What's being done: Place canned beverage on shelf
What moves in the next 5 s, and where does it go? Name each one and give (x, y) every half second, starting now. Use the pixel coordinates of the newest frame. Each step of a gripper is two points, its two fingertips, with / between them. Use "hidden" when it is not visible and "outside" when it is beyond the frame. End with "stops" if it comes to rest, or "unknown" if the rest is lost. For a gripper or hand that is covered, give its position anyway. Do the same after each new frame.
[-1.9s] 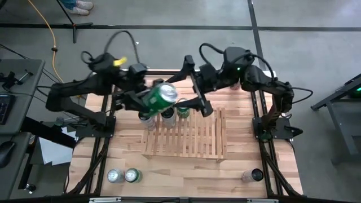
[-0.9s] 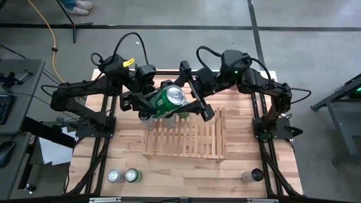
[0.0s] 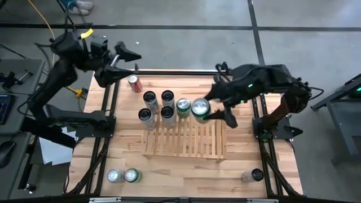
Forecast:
green soda can: (201, 111) (195, 117) (187, 121) (184, 121) stops
robot's left gripper: (142, 58)/(134, 73) (120, 65)/(118, 77) (108, 63)/(104, 73) (107, 62)/(103, 73) (107, 62)/(103, 73) (108, 62)/(103, 73) (112, 66)/(109, 75) (110, 66)/(107, 78) (111, 68)/(107, 82) (111, 68)/(108, 82) (112, 64)/(110, 75)
robot's right gripper: (203, 117)/(200, 103) (206, 126)/(206, 116) (185, 126)/(188, 117) (182, 125)/(186, 115) (181, 130)/(186, 117) (189, 129)/(193, 115) (206, 99)/(212, 88) (210, 87)/(215, 76) (210, 83)/(216, 74) stops

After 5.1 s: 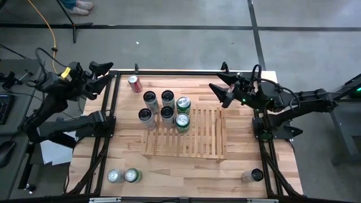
robot's right gripper: (209, 84)/(216, 74) (209, 84)/(216, 75) (208, 86)/(216, 76) (208, 86)/(215, 76) (208, 87)/(215, 77) (208, 87)/(215, 77) (208, 87)/(215, 77) (208, 87)/(216, 79) (230, 76)/(244, 79) stops

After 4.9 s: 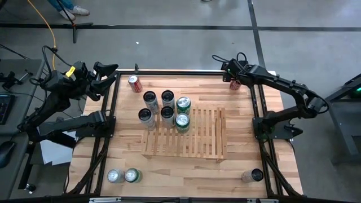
red soda can: (237, 81) (237, 81) (237, 81) (236, 81) (236, 81) (232, 78) (222, 89) (212, 99) (204, 106) (199, 108) (198, 109)
robot's right gripper: (230, 76)/(244, 77) (231, 75)/(246, 76) (232, 79)/(246, 80) (231, 80)/(244, 80) (231, 82)/(241, 81) (229, 80)/(239, 79) (220, 95)/(225, 91) (207, 104)/(214, 95) (200, 111)/(206, 102) (198, 113)/(204, 103) (197, 114)/(204, 104)

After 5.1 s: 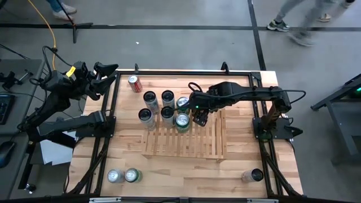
robot's left gripper: (119, 65)/(117, 76) (119, 65)/(117, 76) (119, 65)/(117, 76) (119, 65)/(117, 76) (119, 65)/(117, 76) (118, 62)/(118, 72) (123, 77)/(134, 78) (122, 76)/(135, 77) (126, 77)/(138, 77) (128, 81)/(140, 81) (129, 80)/(138, 81)
robot's right gripper: (198, 115)/(204, 104) (198, 118)/(204, 108) (198, 116)/(204, 105) (197, 118)/(205, 104) (207, 114)/(214, 99) (223, 86)/(235, 74) (229, 79)/(242, 68) stops

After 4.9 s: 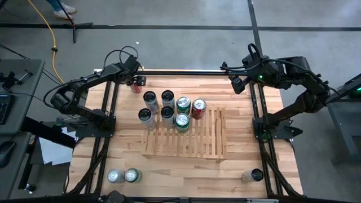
red soda can: (135, 85) (135, 52) (160, 57) (171, 73) (172, 100) (173, 125) (177, 137) (179, 136) (183, 135) (195, 133) (216, 124)
robot's left gripper: (129, 80)/(139, 81) (127, 51)/(137, 53) (153, 48)/(155, 62) (168, 65)/(169, 80) (171, 85)/(168, 102) (166, 117)/(159, 133) (177, 129)/(170, 142) (181, 126)/(175, 139) (183, 125)/(176, 139) (175, 102)/(173, 124) (145, 78)/(148, 98)
robot's right gripper: (229, 77)/(242, 67) (229, 77)/(242, 67) (211, 86)/(220, 74) (198, 81)/(203, 70) (197, 92)/(198, 80) (189, 117)/(183, 107) (184, 140)/(179, 129) (182, 148)/(177, 136) (183, 147)/(178, 138) (198, 139)/(191, 129) (221, 124)/(222, 113)

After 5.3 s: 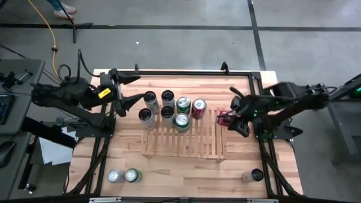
red soda can: (228, 119) (212, 110) (197, 101) (193, 99) (192, 97) (200, 106) (210, 119) (204, 121) stops
robot's left gripper: (141, 77)/(144, 94) (148, 77)/(152, 93) (181, 83)/(183, 101) (189, 86)/(190, 105) (188, 83)/(189, 96) (191, 91)/(192, 105) (212, 109)/(213, 122) (205, 112)/(208, 124) (201, 111)/(206, 122) stops
robot's right gripper: (228, 128)/(231, 118) (206, 121)/(205, 114) (190, 106)/(192, 95) (184, 109)/(187, 97) (187, 109)/(190, 93) (212, 98)/(215, 84) (218, 91)/(223, 78) stops

